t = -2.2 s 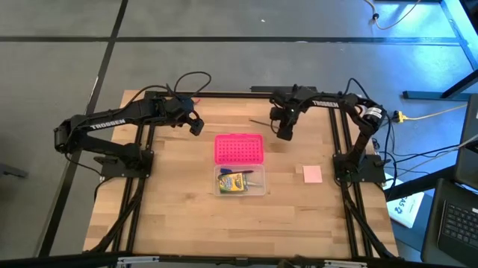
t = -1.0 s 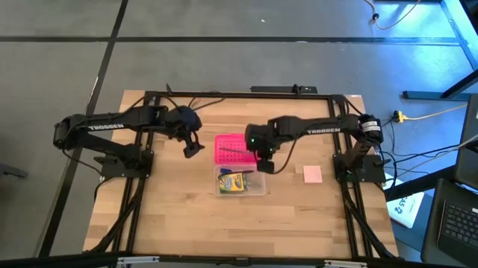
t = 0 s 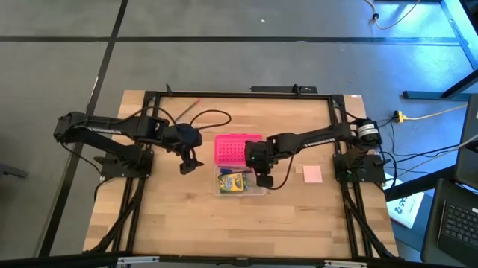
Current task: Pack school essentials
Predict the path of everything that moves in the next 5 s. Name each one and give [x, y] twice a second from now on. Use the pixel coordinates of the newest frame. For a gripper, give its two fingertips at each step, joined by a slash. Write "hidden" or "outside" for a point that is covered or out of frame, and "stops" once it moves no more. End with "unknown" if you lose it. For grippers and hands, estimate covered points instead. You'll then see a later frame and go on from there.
robot's left gripper: [201, 146]/[203, 164] [202, 148]/[204, 167] [203, 148]/[204, 167] [203, 148]/[204, 167] [202, 144]/[205, 163] [194, 120]/[205, 133] [188, 111]/[202, 123] [188, 106]/[201, 115] [192, 99]/[202, 104] stops
robot's right gripper: [257, 172]/[257, 171] [258, 175]/[258, 174] [257, 175]/[257, 174] [257, 176]/[257, 173] [257, 177]/[257, 172] [251, 165]/[252, 160] [245, 135]/[247, 130] [244, 115]/[245, 110] [245, 99]/[247, 94] stops

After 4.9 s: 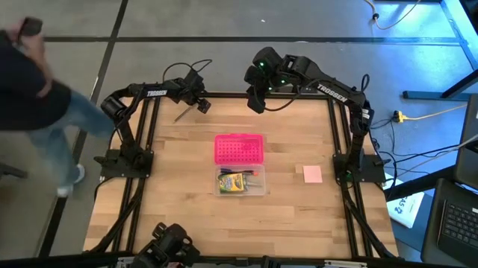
gray pen with red cap: [187, 110] [187, 110] [187, 110] [187, 110] [187, 110] [187, 110] [187, 110] [187, 110] [186, 110] [186, 112] [192, 120]
robot's left gripper: [195, 99]/[204, 105] [195, 99]/[204, 105] [194, 99]/[203, 104] [194, 100]/[203, 105] [196, 100]/[202, 104] [196, 100]/[199, 103] [197, 101]/[198, 102] [197, 101]/[198, 102] [196, 105]/[197, 105] [197, 102]/[197, 102] [205, 110]/[206, 110]
robot's right gripper: [246, 97]/[247, 93] [246, 98]/[248, 93] [246, 98]/[248, 93] [246, 98]/[248, 93] [246, 98]/[248, 93] [246, 98]/[248, 93] [246, 98]/[248, 93] [246, 98]/[248, 93] [247, 98]/[248, 93] [250, 101]/[251, 96] [257, 98]/[258, 92]

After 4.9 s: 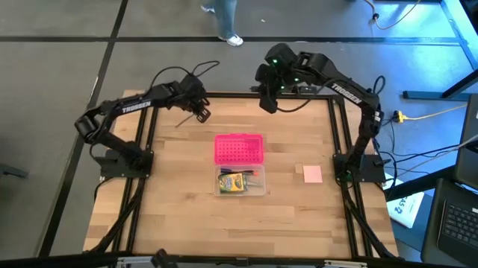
gray pen with red cap: [190, 117] [199, 135] [212, 150] [228, 162] [237, 168] [239, 168] stops
robot's left gripper: [203, 107]/[204, 108] [215, 127]/[216, 128] [228, 147]/[228, 148] [243, 156]/[243, 157] [251, 166]/[251, 167] [250, 166]/[251, 167] [250, 168]/[250, 169] [250, 167]/[250, 169] [250, 166]/[250, 170] [245, 162]/[245, 167] [232, 144]/[232, 149]
robot's right gripper: [255, 97]/[256, 92] [263, 109]/[264, 103] [268, 121]/[268, 115] [271, 129]/[271, 123] [272, 140]/[272, 134] [271, 142]/[271, 136] [273, 140]/[273, 134] [273, 140]/[273, 134] [273, 140]/[273, 134] [287, 137]/[289, 131] [304, 154]/[308, 150]

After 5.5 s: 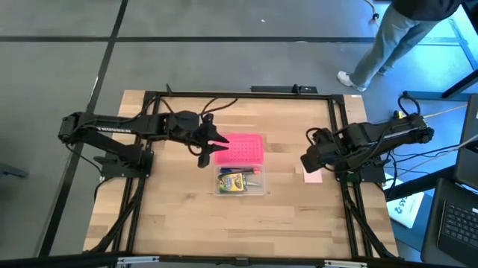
robot's right gripper: [316, 162]/[322, 160] [313, 168]/[319, 166] [315, 167]/[320, 165] [311, 177]/[317, 175] [304, 176]/[322, 171] [305, 171]/[324, 167] [302, 172]/[321, 168] [301, 176]/[318, 171] [303, 182]/[314, 167] [309, 184]/[312, 167] [312, 185]/[311, 166]

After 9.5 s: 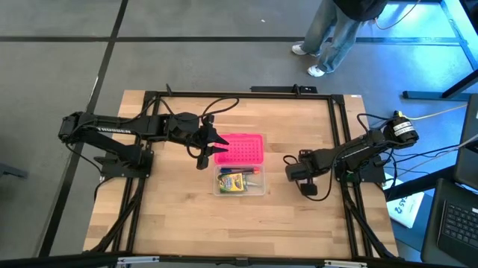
pink sticky note pad: [306, 174] [305, 174] [303, 174] [303, 173] [303, 173] [302, 173] [301, 173] [301, 173] [298, 172] [295, 170] [288, 165]
robot's right gripper: [302, 184]/[302, 166] [299, 185]/[298, 167] [300, 186]/[298, 168] [300, 182]/[298, 164] [300, 183]/[299, 165] [298, 182]/[294, 164] [298, 182]/[294, 165] [298, 182]/[294, 165] [297, 182]/[294, 166] [294, 181]/[293, 165] [284, 177]/[287, 161]

